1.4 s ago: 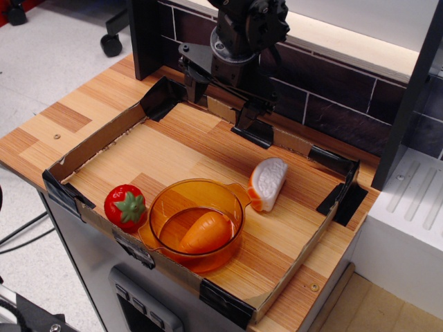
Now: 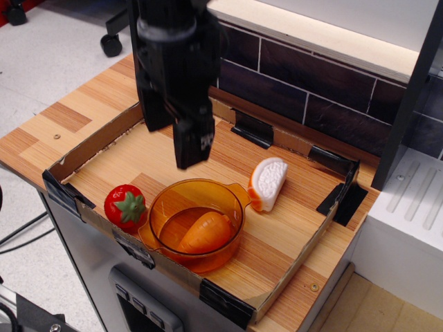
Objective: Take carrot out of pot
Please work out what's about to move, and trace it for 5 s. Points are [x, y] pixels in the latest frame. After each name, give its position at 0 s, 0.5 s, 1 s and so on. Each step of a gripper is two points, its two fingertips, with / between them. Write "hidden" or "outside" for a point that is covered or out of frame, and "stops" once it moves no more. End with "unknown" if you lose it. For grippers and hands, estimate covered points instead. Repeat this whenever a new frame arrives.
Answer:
orange toy carrot: [206, 233] [206, 233] [206, 233] [206, 231] [223, 210] [245, 184] [267, 158] [297, 158] [308, 173] [305, 187] [302, 201]
black robot gripper: [156, 129]/[190, 166] [178, 174]/[208, 216] [181, 200]/[210, 244] [185, 213]/[213, 253] [204, 200]/[231, 236] [226, 181]/[254, 212] [249, 162]/[277, 189] [277, 165]/[305, 188] [289, 167]/[320, 193] [293, 152]/[333, 181] [297, 136]/[345, 170]

